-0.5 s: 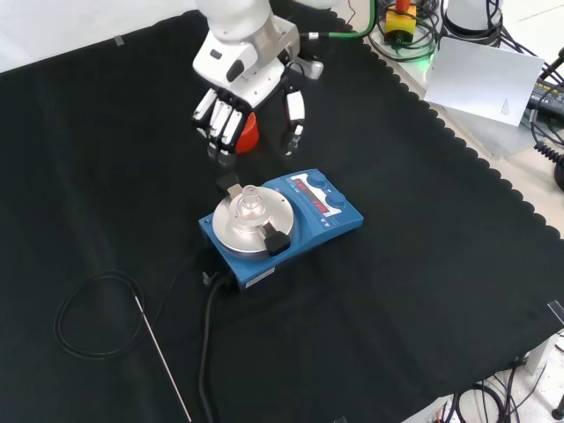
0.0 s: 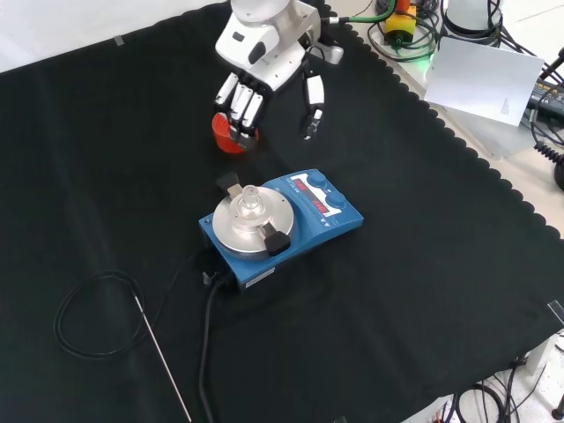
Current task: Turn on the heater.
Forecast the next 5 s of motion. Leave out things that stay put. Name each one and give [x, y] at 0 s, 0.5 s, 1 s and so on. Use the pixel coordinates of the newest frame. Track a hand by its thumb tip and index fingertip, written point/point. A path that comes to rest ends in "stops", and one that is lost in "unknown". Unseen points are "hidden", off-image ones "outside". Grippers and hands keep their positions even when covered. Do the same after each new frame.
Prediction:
white and black five-fingered robot hand: [307, 137]/[248, 146] [310, 129]/[259, 140] [314, 120]/[270, 133] [332, 125]/[292, 144] [365, 141]/[329, 167] [379, 151]/[343, 182] [377, 155]/[338, 189] [371, 157]/[333, 191] [368, 157]/[331, 192] [369, 160]/[332, 194] [370, 163]/[334, 198]

